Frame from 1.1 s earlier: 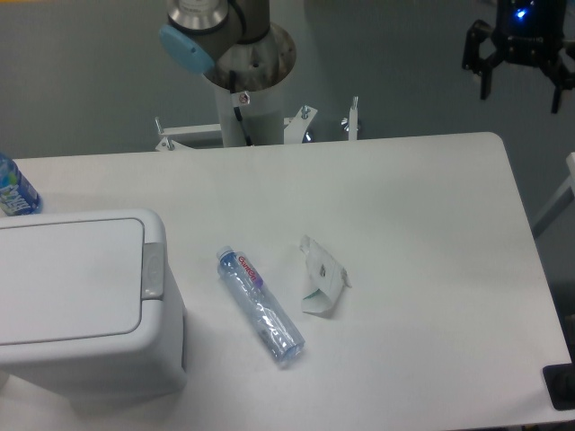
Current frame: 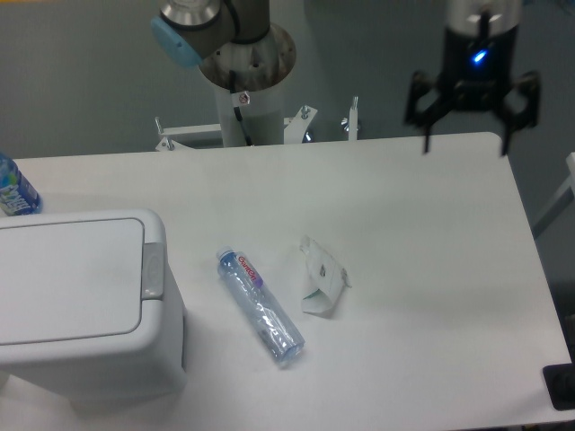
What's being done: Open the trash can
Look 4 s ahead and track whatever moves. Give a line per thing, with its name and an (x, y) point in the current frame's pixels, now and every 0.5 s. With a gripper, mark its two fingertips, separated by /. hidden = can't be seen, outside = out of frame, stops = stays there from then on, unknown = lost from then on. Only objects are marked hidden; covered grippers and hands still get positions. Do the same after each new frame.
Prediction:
white trash can lid: (68, 281) (68, 281) (68, 281) (68, 281) (68, 281) (68, 281) (3, 229) hidden hidden
gripper: (502, 150)/(430, 148) (384, 230)/(316, 233) (301, 252)/(232, 252) (253, 266)/(183, 263) (233, 277)/(164, 275) (232, 282)/(162, 279) (233, 285)/(164, 283) (248, 286)/(173, 283) (389, 242)/(318, 249)

